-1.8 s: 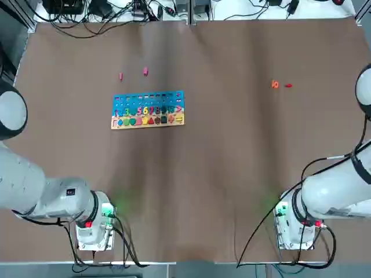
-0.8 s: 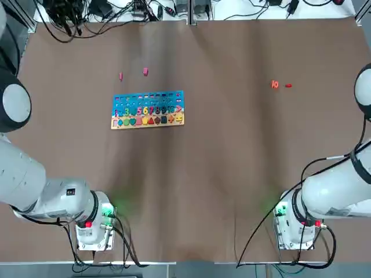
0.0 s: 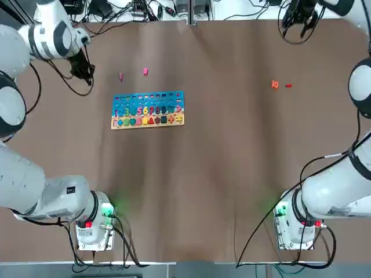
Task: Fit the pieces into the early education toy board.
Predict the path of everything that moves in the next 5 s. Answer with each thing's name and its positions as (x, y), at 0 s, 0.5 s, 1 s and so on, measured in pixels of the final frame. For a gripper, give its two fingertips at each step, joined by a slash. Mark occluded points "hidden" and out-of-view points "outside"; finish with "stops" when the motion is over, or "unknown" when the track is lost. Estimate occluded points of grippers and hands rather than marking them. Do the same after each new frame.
blue number and shape puzzle board: (148, 109) (148, 109) (148, 109) (148, 109) (148, 109) (148, 109) (149, 109) (157, 109) (172, 107) (187, 105) (199, 104)
left gripper: (89, 85)/(92, 84) (97, 99)/(99, 97) (105, 110)/(107, 109) (112, 114)/(115, 112) (111, 114)/(113, 113) (110, 114)/(112, 113) (112, 114)/(114, 113) (120, 113)/(123, 112) (136, 111)/(138, 110) (151, 110)/(153, 109) (162, 108)/(164, 108)
right gripper: (284, 35)/(301, 37) (275, 58)/(290, 61) (268, 77)/(281, 80) (269, 78)/(282, 82) (267, 80)/(279, 83) (265, 81)/(276, 84) (266, 80)/(277, 83) (269, 80)/(279, 83) (270, 81)/(281, 85) (271, 81)/(281, 85) (269, 77)/(280, 82)

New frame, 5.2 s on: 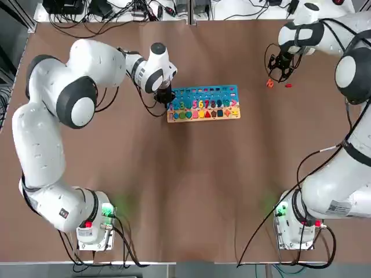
left gripper: (166, 108)/(169, 107) (155, 89)/(157, 88) (128, 57)/(133, 55) (105, 37)/(115, 34) (95, 34)/(107, 32) (85, 31)/(99, 30) (98, 49)/(112, 48) (109, 64)/(122, 63) (111, 67)/(123, 65) (112, 69)/(124, 68) (113, 72)/(125, 71)
right gripper: (269, 75)/(280, 81) (267, 75)/(278, 81) (266, 75)/(277, 81) (266, 76)/(277, 82) (266, 78)/(276, 85) (265, 81)/(274, 87) stops

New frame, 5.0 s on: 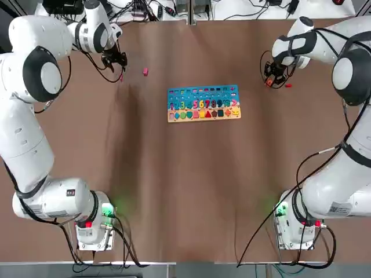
orange number 10 piece: (270, 82) (270, 83) (264, 82) (250, 86) (241, 91) (234, 96) (229, 101) stops
left gripper: (113, 72)/(125, 71) (114, 75)/(125, 74) (115, 78)/(125, 76) (115, 79)/(125, 77) (116, 79)/(125, 78) (117, 80)/(124, 79) (118, 80)/(124, 79) stops
right gripper: (265, 81)/(272, 85) (265, 81)/(272, 86) (259, 81)/(266, 85) (246, 85)/(253, 88) (237, 90)/(244, 92) (231, 96)/(238, 98) (226, 100)/(232, 103) stops

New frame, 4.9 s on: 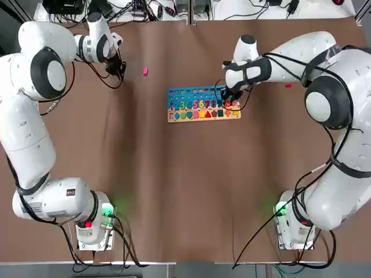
pink number 1 piece: (121, 76) (120, 68) (123, 64) (135, 65) (155, 77) (168, 93) (173, 102) (172, 103) stops
left gripper: (120, 80)/(123, 79) (118, 71)/(121, 71) (122, 67)/(125, 67) (134, 68)/(137, 67) (154, 80)/(157, 80) (166, 96)/(170, 95) (171, 104)/(174, 104) (170, 106)/(174, 105) stops
right gripper: (224, 101)/(231, 104) (224, 101)/(231, 104) (223, 102)/(231, 104) (222, 102)/(231, 104) (221, 102)/(231, 105) (224, 99)/(234, 102) (237, 90)/(247, 93) (257, 80)/(267, 84) (268, 79)/(277, 82) (279, 78)/(287, 80) (286, 80)/(294, 82)

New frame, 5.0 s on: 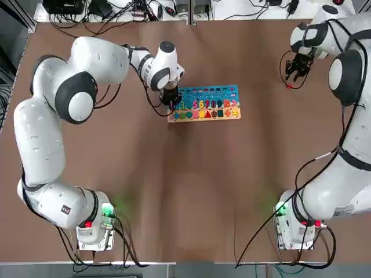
red minus sign piece: (288, 86) (288, 86) (288, 86) (288, 86) (289, 86) (289, 86) (289, 86) (284, 84) (269, 81) (246, 86) (231, 92)
right gripper: (286, 80)/(294, 82) (286, 83)/(293, 84) (286, 85)/(293, 86) (286, 86)/(293, 87) (286, 86)/(293, 88) (286, 87)/(292, 88) (286, 87)/(292, 88) (281, 84)/(287, 85) (266, 81)/(272, 83) (243, 86)/(249, 87) (228, 92)/(234, 93)

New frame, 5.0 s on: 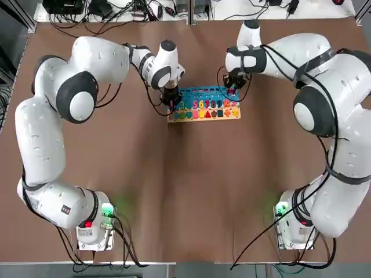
right gripper: (228, 92)/(234, 93) (229, 92)/(235, 93) (229, 93)/(235, 94) (230, 93)/(236, 95) (230, 93)/(236, 95) (230, 93)/(236, 95) (229, 94)/(238, 95) (229, 90)/(241, 92) (232, 74)/(248, 77) (248, 49)/(265, 54) (285, 21)/(307, 23)

